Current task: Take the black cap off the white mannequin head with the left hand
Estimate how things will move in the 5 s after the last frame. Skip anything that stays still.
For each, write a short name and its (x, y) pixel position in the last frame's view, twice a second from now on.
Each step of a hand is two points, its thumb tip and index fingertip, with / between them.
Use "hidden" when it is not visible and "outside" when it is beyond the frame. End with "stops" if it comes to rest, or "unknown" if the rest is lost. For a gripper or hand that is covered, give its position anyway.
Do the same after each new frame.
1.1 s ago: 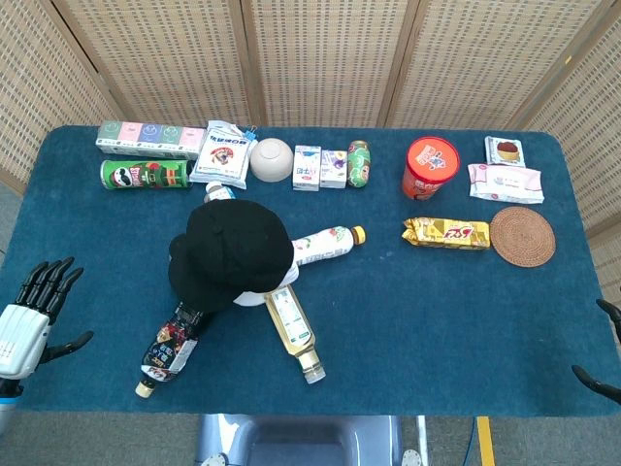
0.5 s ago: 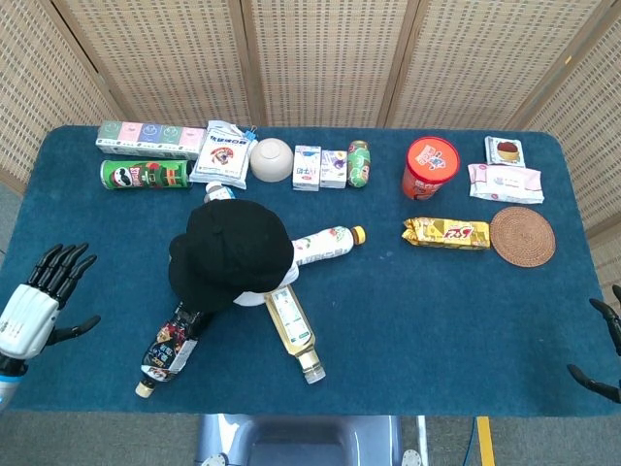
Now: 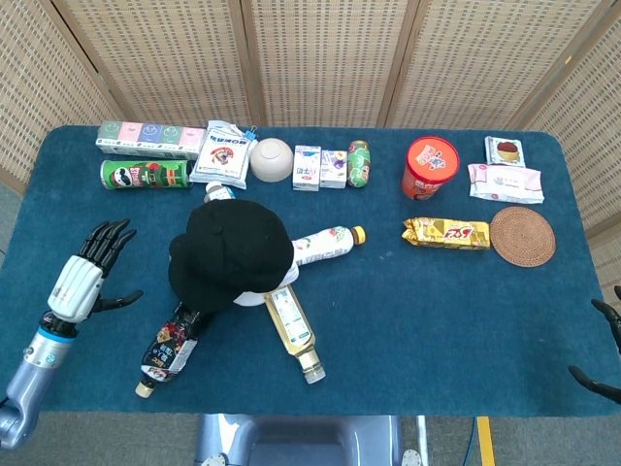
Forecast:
black cap: (230, 253) (230, 253) (230, 253) (232, 252) (235, 249) (234, 248) (234, 248) (236, 247) (238, 246) (237, 243) (242, 229)
left robot hand: (142, 292)/(135, 231) (159, 289)/(153, 228) (177, 288)/(173, 223) (185, 286)/(184, 221) (185, 283)/(185, 219) (177, 278)/(178, 220) (174, 275)/(175, 229) (176, 274)/(176, 245) (177, 275)/(179, 249) (172, 270)/(175, 245) (174, 250)/(176, 221)
right robot hand: (569, 367)/(592, 301) (567, 368)/(587, 302) (563, 369)/(582, 303) (562, 369)/(581, 303) (560, 370)/(578, 304) (559, 372)/(576, 305) (557, 373)/(574, 306) stops

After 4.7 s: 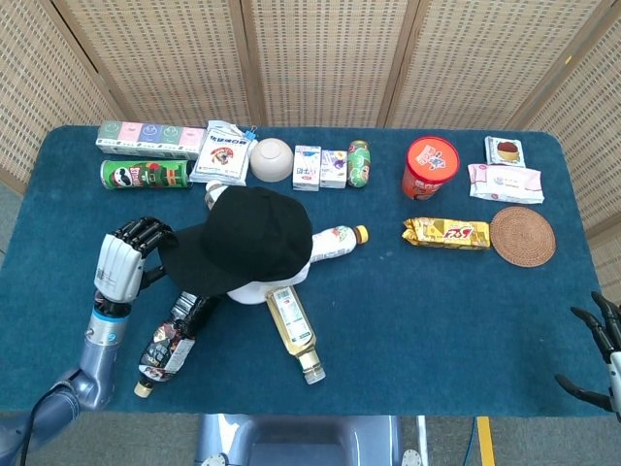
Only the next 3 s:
black cap: (239, 239) (244, 222) (230, 194) (141, 162) (95, 155) (116, 188) (132, 211)
left robot hand: (172, 263)/(175, 239) (176, 241)/(178, 210) (152, 222)/(150, 186) (70, 208)/(62, 174) (31, 206)/(22, 177) (59, 224)/(55, 205) (79, 236)/(78, 222)
right robot hand: (555, 376)/(571, 309) (555, 375)/(572, 308) (555, 375)/(571, 308) (550, 380)/(563, 312) (544, 385)/(554, 316) (538, 387)/(546, 319) (537, 387)/(543, 319)

